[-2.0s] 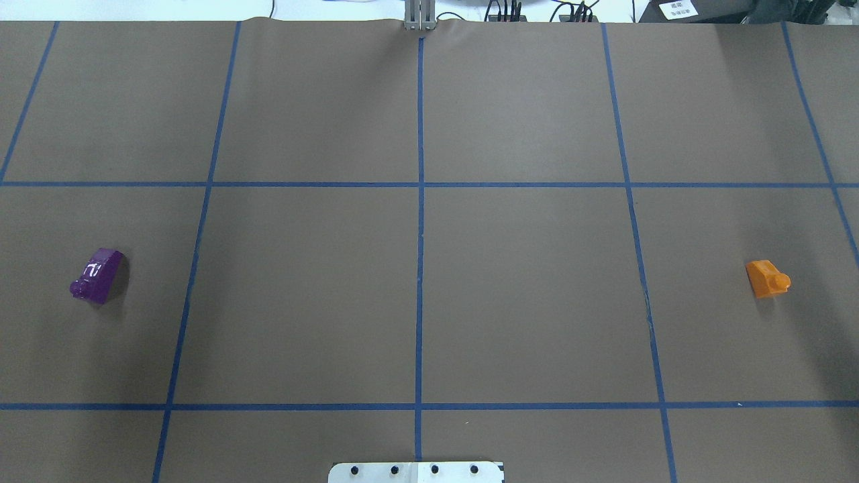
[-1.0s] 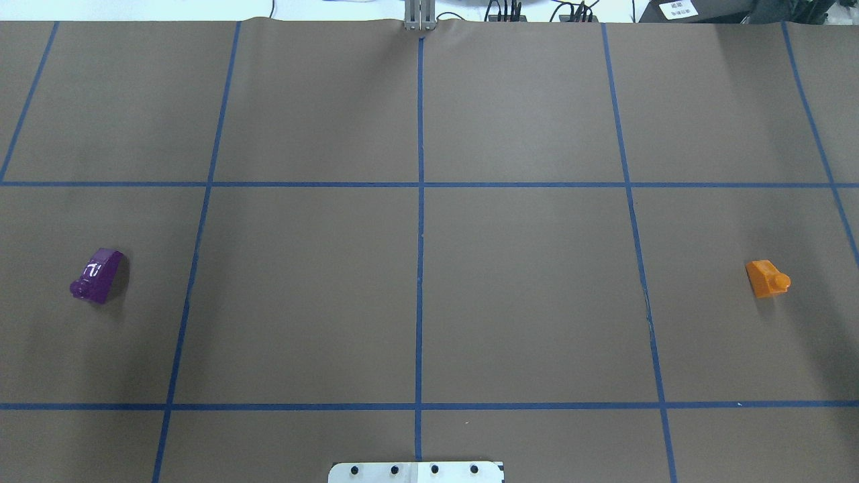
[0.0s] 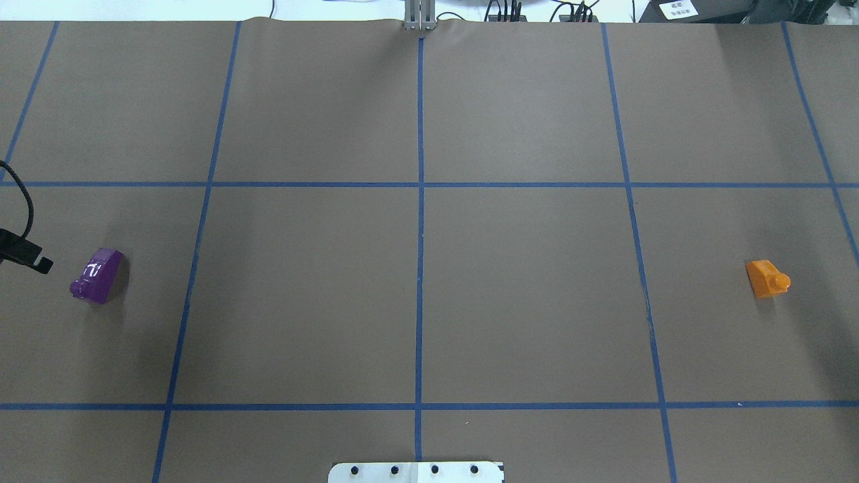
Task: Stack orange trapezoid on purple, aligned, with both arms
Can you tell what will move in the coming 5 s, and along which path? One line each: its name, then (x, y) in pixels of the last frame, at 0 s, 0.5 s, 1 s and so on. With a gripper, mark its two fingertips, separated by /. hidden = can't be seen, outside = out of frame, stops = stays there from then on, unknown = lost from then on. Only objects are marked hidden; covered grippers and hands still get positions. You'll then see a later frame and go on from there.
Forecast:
purple trapezoid block: (97, 275) (97, 275) (97, 275) (98, 274) (134, 260) (225, 250) (343, 253) (405, 239) (425, 243) stops
robot's left gripper: (2, 260)/(45, 268) (43, 272)/(87, 280) (58, 278)/(100, 287) (76, 286)/(96, 290) (103, 275)/(121, 277) (210, 264)/(230, 263) (337, 260)/(358, 261) (395, 246)/(414, 248) (417, 257)/(436, 258) (420, 259)/(438, 259) (410, 255)/(428, 255)

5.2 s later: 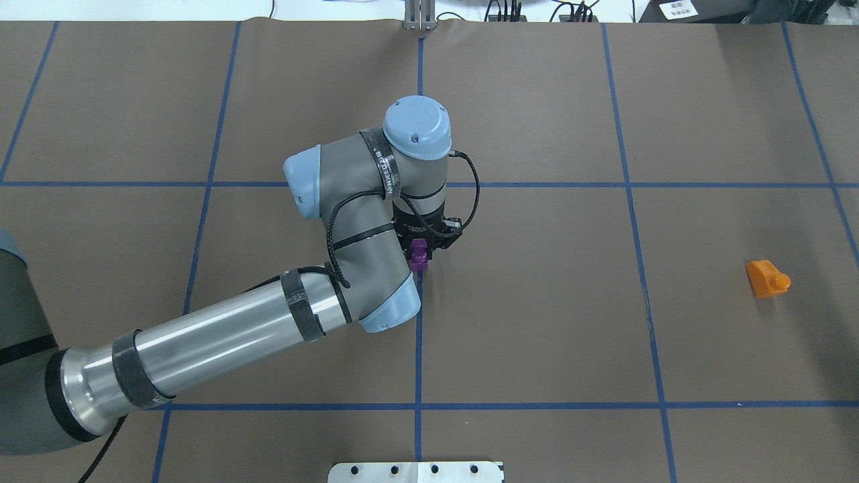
orange trapezoid block: (768, 279) (768, 279) (768, 279) (768, 279) (768, 279) (768, 279) (768, 279) (768, 279) (768, 279) (754, 269) (677, 240)
robot's left gripper: (409, 256)/(427, 256) (411, 257)/(429, 257) (411, 258)/(429, 258) (405, 256)/(437, 256) (376, 234)/(429, 232) (292, 237)/(348, 233) (275, 244)/(332, 235) (272, 247)/(329, 237) (267, 252)/(323, 242) (266, 252)/(322, 242) (246, 257)/(303, 247)
robot's right gripper: outside outside outside outside outside (810, 255)/(853, 248) (774, 273)/(820, 267) (761, 285)/(806, 277) (756, 292)/(793, 284) (746, 280)/(762, 276) (683, 249)/(699, 246)

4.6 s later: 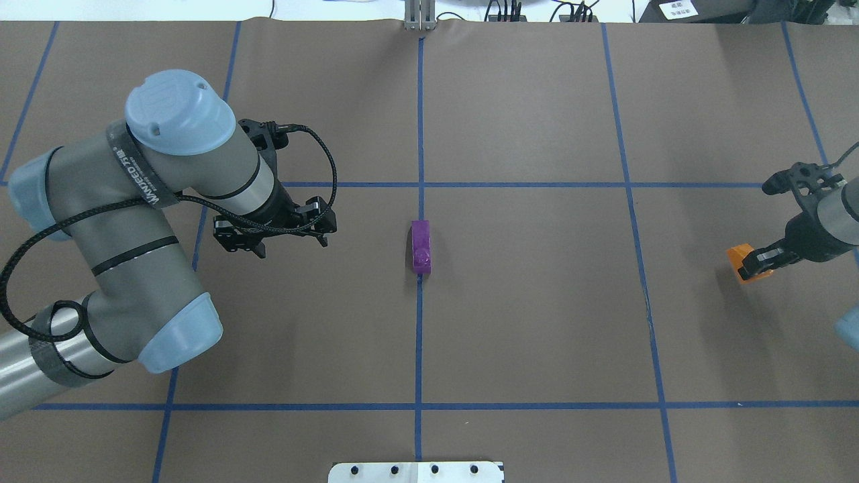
orange trapezoid block: (749, 263) (658, 234) (533, 227) (448, 225) (430, 233) (424, 240) stops
robot's left gripper: (265, 252)/(322, 242) (232, 261)/(289, 252) (177, 263)/(235, 265) (128, 255)/(188, 256) (123, 250)/(183, 249) (125, 250)/(185, 249) stops
robot's right gripper: (741, 275)/(756, 271) (655, 245)/(672, 242) (517, 237)/(536, 237) (433, 232)/(453, 233) (416, 243)/(435, 243) (414, 250)/(433, 249) stops

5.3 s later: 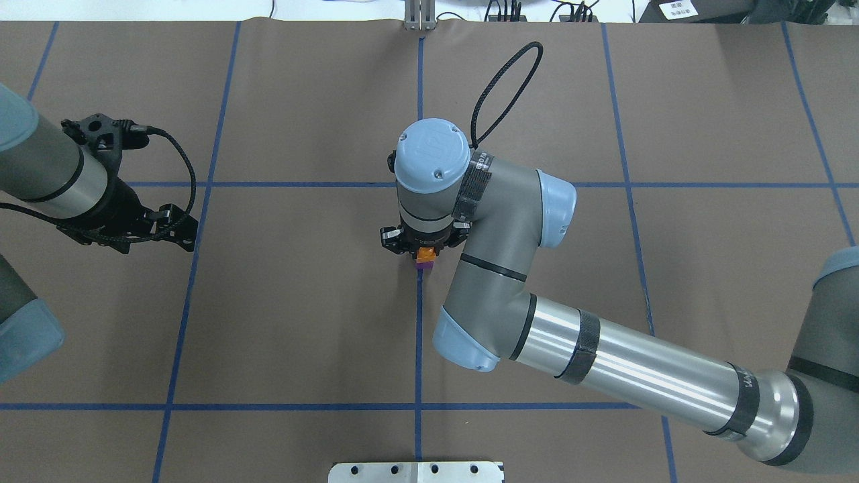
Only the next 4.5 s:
robot's left gripper: (130, 247)/(190, 246) (131, 247)/(190, 245) (131, 247)/(190, 245) (133, 245)/(193, 243) (132, 242)/(192, 241) (78, 219)/(137, 228) outside outside outside outside
robot's right gripper: (415, 254)/(433, 252) (415, 254)/(434, 252) (417, 255)/(436, 254) (410, 256)/(442, 254) (413, 237)/(466, 235) (541, 219)/(597, 219) (740, 200)/(795, 192) outside outside outside

